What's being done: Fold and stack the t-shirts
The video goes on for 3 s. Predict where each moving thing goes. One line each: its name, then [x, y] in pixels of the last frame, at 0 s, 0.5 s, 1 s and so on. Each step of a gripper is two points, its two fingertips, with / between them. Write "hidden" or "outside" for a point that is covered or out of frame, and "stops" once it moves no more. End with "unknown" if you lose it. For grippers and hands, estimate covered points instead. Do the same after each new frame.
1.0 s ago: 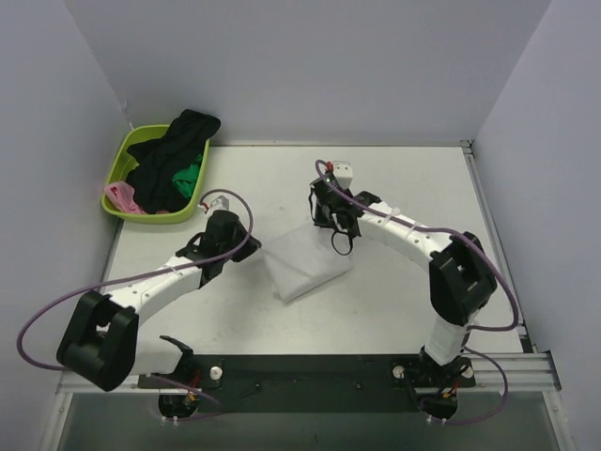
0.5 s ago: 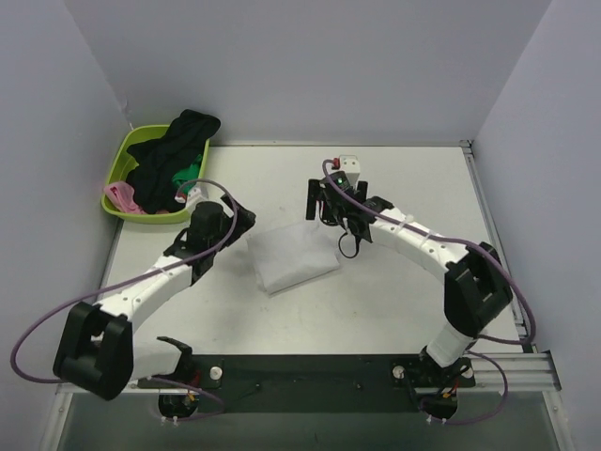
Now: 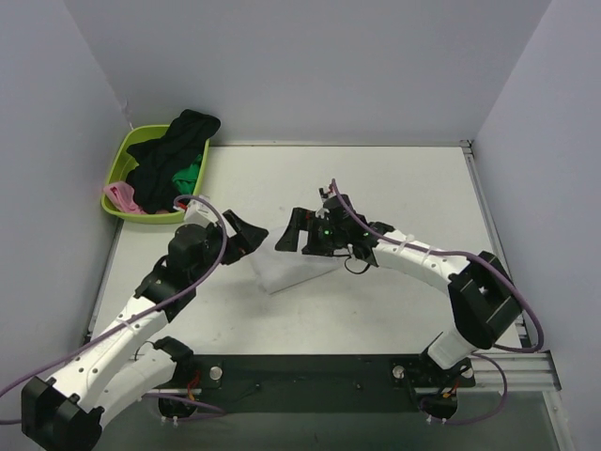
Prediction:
folded white t-shirt: [293, 256] [293, 255] [287, 254] [287, 256] [287, 256] [298, 257] [308, 254]
left gripper: [226, 210]/[269, 233] [211, 214]/[254, 235] [212, 218]/[254, 240] [213, 211]/[255, 235] [220, 209]/[261, 233] [224, 209]/[262, 234] [221, 196]/[258, 222]
right gripper: [276, 249]/[304, 254] [259, 262]/[279, 273] [258, 266]/[273, 276] [255, 239]/[273, 244] [261, 229]/[279, 241] [281, 227]/[297, 236] [333, 204]/[355, 208]

